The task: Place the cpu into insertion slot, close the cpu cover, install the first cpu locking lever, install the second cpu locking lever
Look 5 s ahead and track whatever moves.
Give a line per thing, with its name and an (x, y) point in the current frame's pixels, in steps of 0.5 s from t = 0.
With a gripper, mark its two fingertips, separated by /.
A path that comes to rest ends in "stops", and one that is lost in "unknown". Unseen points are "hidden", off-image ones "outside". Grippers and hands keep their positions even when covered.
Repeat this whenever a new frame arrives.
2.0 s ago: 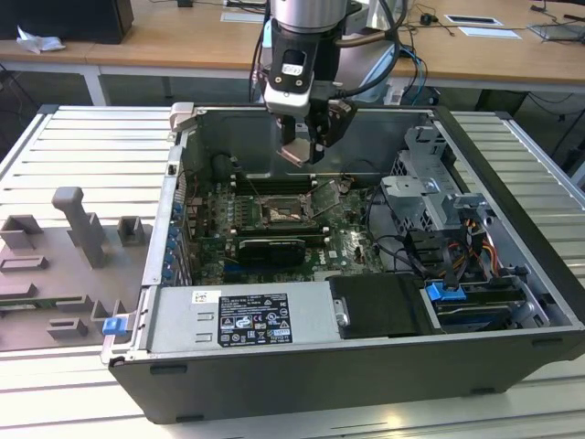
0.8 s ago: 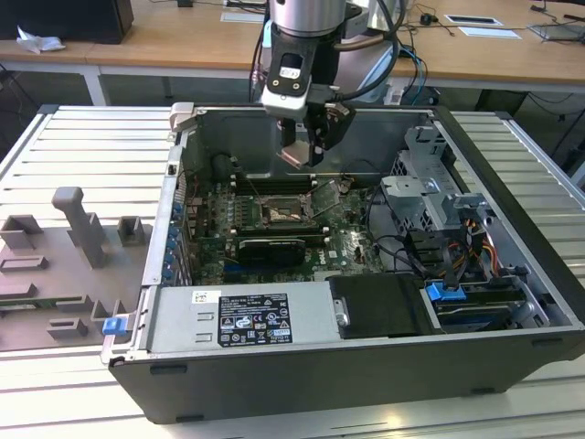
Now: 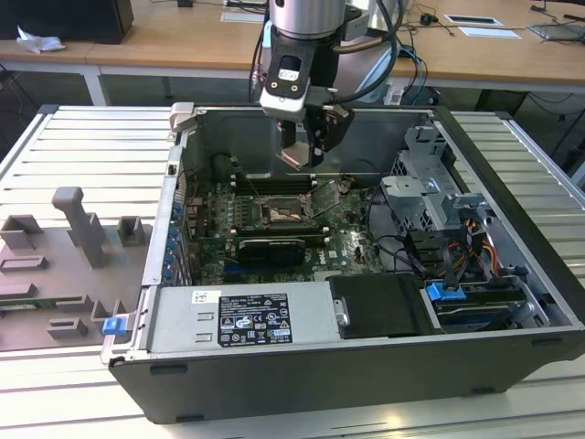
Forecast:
silver cpu chip: (297, 155) (297, 156) (297, 157) (297, 158) (297, 159) (296, 161) (296, 162) (296, 165) stops
gripper: (313, 167)/(291, 151) (313, 168)/(291, 152) (313, 168)/(290, 153) (312, 169)/(290, 154) (312, 170)/(290, 154) (311, 171)/(290, 155) (310, 174)/(289, 158) (310, 177)/(291, 160) stops

